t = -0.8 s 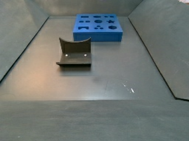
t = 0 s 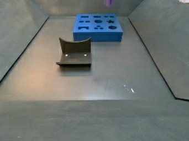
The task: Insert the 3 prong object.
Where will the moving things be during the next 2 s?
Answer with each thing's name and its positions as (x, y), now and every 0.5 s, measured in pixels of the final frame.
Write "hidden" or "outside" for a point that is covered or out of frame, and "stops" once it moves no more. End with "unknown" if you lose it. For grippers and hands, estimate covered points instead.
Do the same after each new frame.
purple three-prong object: (109, 1) (106, 4) (106, 8) (104, 12) (100, 13)

